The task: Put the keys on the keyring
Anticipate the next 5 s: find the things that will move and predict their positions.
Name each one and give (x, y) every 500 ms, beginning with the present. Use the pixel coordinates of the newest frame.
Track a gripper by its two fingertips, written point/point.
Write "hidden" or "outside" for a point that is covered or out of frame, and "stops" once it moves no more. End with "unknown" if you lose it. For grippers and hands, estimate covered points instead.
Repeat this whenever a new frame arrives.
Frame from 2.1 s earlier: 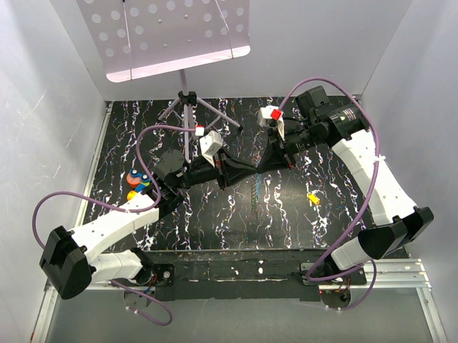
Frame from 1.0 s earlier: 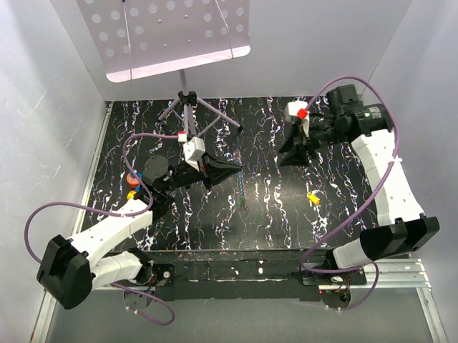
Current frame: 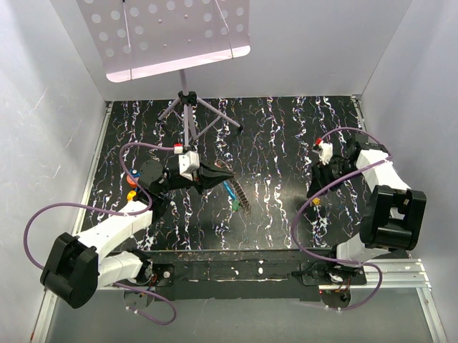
robot's right gripper: (307, 195)/(315, 191) (317, 180)/(326, 179) (319, 172)/(329, 172) (311, 185)/(323, 186) (310, 184)/(318, 185) (308, 189)/(313, 189) (308, 191)/(311, 192) stops

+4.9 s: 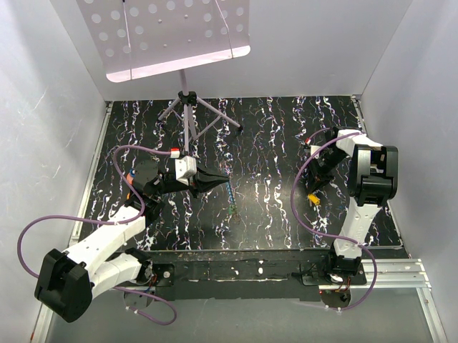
large keyring with blue band: (231, 190) (230, 190) (231, 190) (231, 190) (231, 185) (234, 185) (240, 199) (242, 204) (246, 201) (246, 199) (250, 199)
yellow-tagged key: (313, 198) (312, 199) (311, 196) (311, 195) hidden (305, 168) (281, 193) (267, 200) (260, 197) (255, 196) (256, 193)
green-tagged key: (231, 210) (230, 210) (230, 210) (230, 210) (231, 206) (235, 206) (240, 219) (235, 223) (241, 219) (244, 221) (253, 218)
robot's left gripper: (229, 177)/(229, 178) (229, 177)/(229, 178) (229, 177)/(229, 178) (228, 177)/(229, 178) (228, 169)/(229, 171) (234, 166)/(234, 168) (243, 193)/(243, 194) (247, 196)/(246, 197) (249, 193)/(249, 194) (247, 187)/(248, 188) (247, 185)/(247, 187)
robot's right gripper: (308, 192)/(309, 193) (308, 193)/(309, 193) (308, 193)/(308, 193) (309, 179)/(309, 179) (314, 151)/(314, 151) (307, 161)/(307, 161) (278, 192)/(278, 192) (266, 198)/(266, 198) (258, 193)/(258, 193) stops

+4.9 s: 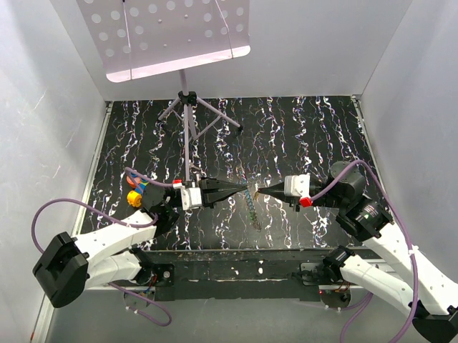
green-tagged key: (253, 217) (254, 221) (250, 222) (246, 223) (244, 225) stops

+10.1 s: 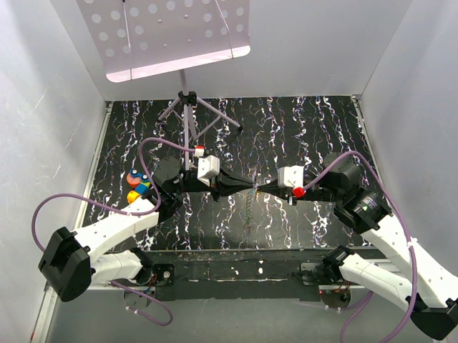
large keyring with blue band: (250, 199) (250, 198) (251, 195) (252, 190) (252, 192) (253, 191) (255, 188) (258, 184) stops
yellow-tagged key: (259, 191) (258, 189) (258, 183) (258, 184) (259, 187) (259, 186) (262, 184) (264, 180) stops
green-tagged key: (248, 221) (248, 219) (250, 216) (249, 212) (250, 214) (250, 213) (253, 210) (255, 205) stops
robot's left gripper: (253, 183)/(253, 184) (253, 182)/(253, 183) (253, 175)/(253, 176) (253, 171)/(253, 172) (254, 172)/(254, 173) (255, 175)/(255, 176) (257, 171)/(257, 172) (260, 167)/(260, 168) stops
robot's right gripper: (256, 188)/(256, 188) (257, 187)/(257, 187) (257, 183)/(257, 183) (255, 187)/(256, 181) (265, 186)/(269, 170) (270, 176)/(269, 161) (278, 174)/(277, 162) (270, 170)/(270, 163) (264, 170)/(264, 168) stops

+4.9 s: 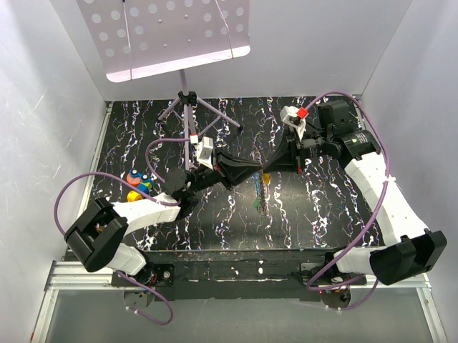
large keyring with blue band: (260, 182) (257, 184) (253, 188) (255, 190) (256, 190) (257, 190) (258, 195) (262, 200) (266, 205) stops
yellow-tagged key: (266, 177) (265, 180) (260, 183) (262, 185) (263, 185) (263, 185) (264, 191) (268, 196) (271, 200) stops
green-tagged key: (257, 203) (255, 204) (250, 209) (254, 210) (253, 210) (256, 212) (256, 216) (258, 219) (260, 223) stops
robot's left gripper: (261, 164)/(261, 165) (259, 167)/(260, 168) (255, 170)/(255, 171) (258, 172)/(258, 173) (258, 172)/(258, 173) (258, 173)/(258, 173) (255, 164)/(257, 176) (240, 155)/(246, 174) (249, 173)/(252, 185) (260, 181)/(261, 189) (265, 187)/(266, 192)
robot's right gripper: (262, 168)/(262, 168) (266, 177)/(263, 168) (268, 176)/(265, 167) (261, 178)/(259, 171) (259, 176)/(259, 173) (259, 174)/(259, 174) (261, 180)/(261, 180) (267, 185)/(267, 185) stops

